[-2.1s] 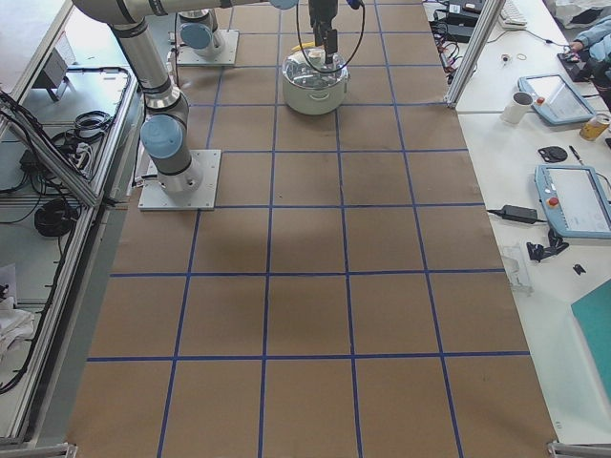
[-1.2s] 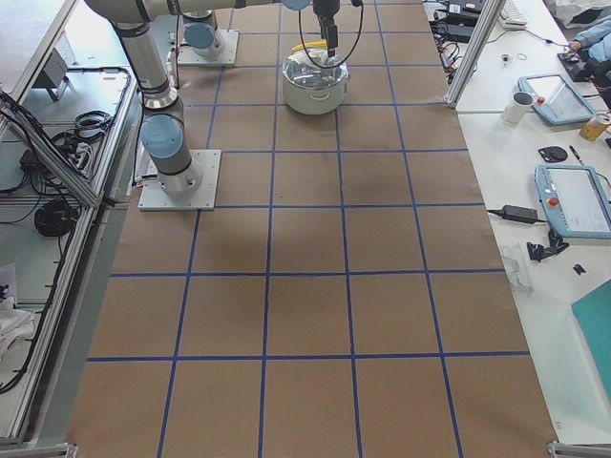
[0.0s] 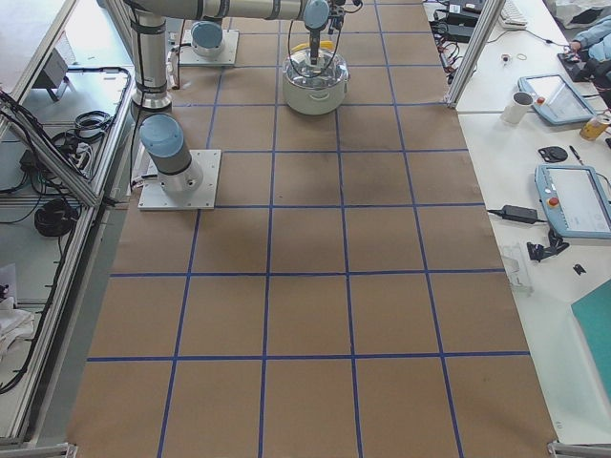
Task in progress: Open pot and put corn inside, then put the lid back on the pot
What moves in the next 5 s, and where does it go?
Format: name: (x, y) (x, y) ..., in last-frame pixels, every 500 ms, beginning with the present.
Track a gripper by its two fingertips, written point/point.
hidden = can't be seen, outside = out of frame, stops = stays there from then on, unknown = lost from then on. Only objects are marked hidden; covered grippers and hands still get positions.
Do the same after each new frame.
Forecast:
glass pot lid: (315, 67) (325, 70) (335, 73) (345, 76) (347, 92) (349, 107) (350, 117) stops
yellow corn cob: (313, 47) (313, 47) (313, 47) (313, 47) hidden hidden hidden hidden hidden hidden (312, 68)
right gripper: (314, 65)/(314, 59) (325, 67)/(325, 62) (335, 69)/(335, 64) (346, 71)/(346, 68) (349, 87)/(349, 82) (352, 102)/(352, 97) (354, 111)/(354, 106) (353, 110)/(353, 105) stops

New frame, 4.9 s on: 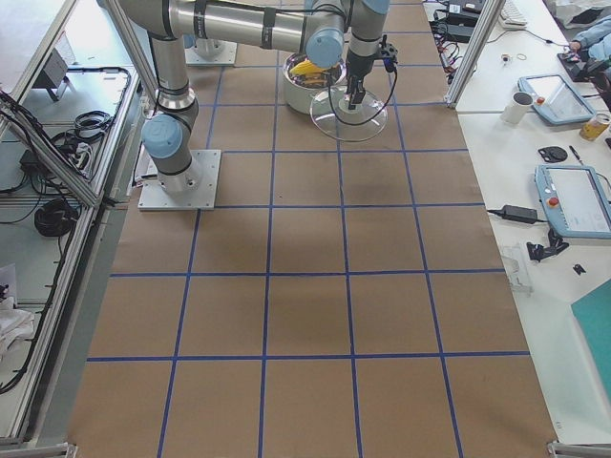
glass pot lid: (348, 114) (347, 108) (346, 102) (335, 81) (326, 65) (321, 60) (319, 63) stops
yellow corn cob: (311, 67) (314, 74) (316, 81) stops
right gripper: (351, 108)/(352, 103) (350, 102)/(351, 98) (349, 97)/(349, 93) (336, 75)/(336, 72) (326, 60)/(326, 56) (320, 56)/(320, 52) (317, 58)/(317, 54) (314, 60)/(314, 56) (315, 61)/(315, 57) (317, 62)/(317, 56) (322, 64)/(321, 57)

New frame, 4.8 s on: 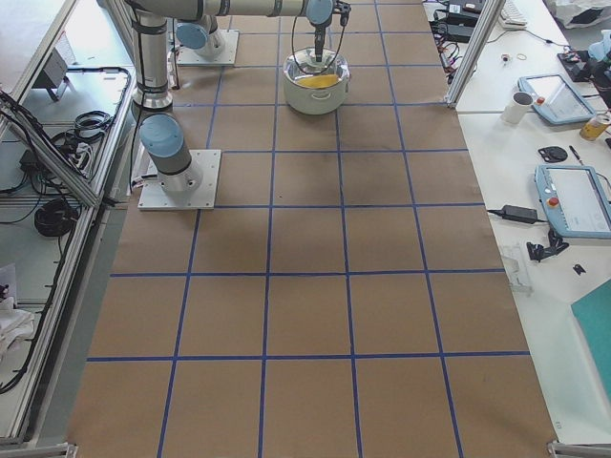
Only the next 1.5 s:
right gripper: (319, 62)/(319, 55) (325, 66)/(325, 59) (331, 70)/(331, 62) (334, 68)/(333, 61)

